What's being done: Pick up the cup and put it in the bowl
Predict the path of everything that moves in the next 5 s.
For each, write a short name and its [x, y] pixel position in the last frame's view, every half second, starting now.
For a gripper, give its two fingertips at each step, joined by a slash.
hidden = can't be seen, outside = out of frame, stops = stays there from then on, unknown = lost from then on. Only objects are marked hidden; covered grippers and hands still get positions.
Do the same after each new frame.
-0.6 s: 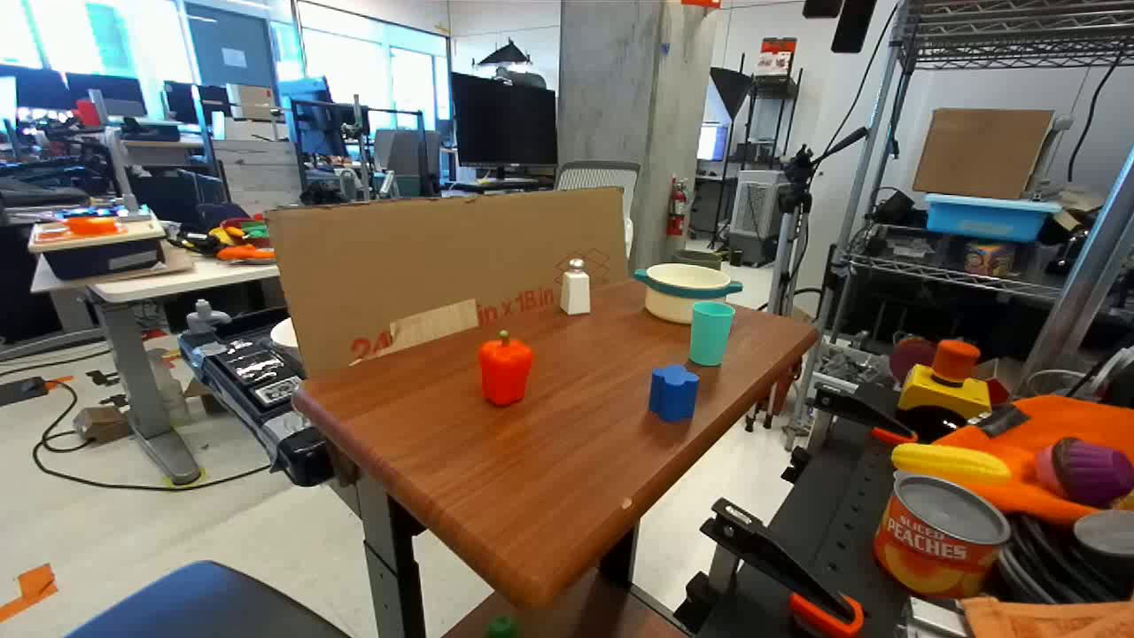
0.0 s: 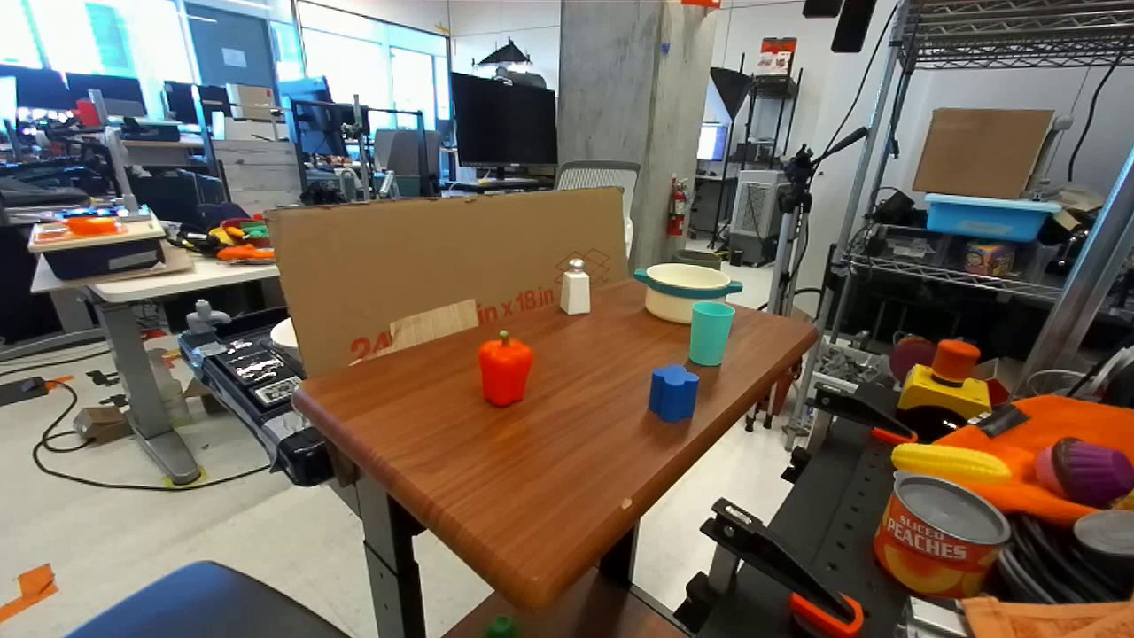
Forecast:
teal plastic cup: [711, 333] [711, 333] [711, 333] [711, 333] [711, 333] [711, 333] [709, 324] [704, 290] [708, 240] [706, 211] [689, 241]
gripper: [846, 51]/[823, 19] [829, 68]/[799, 48] [779, 144]/[733, 146] [737, 220]/[689, 234] [727, 266]/[683, 288] [732, 295]/[692, 320] [724, 317]/[702, 333] [711, 294]/[693, 306] [724, 210]/[703, 215] [720, 200]/[699, 204] [701, 233]/[680, 238]

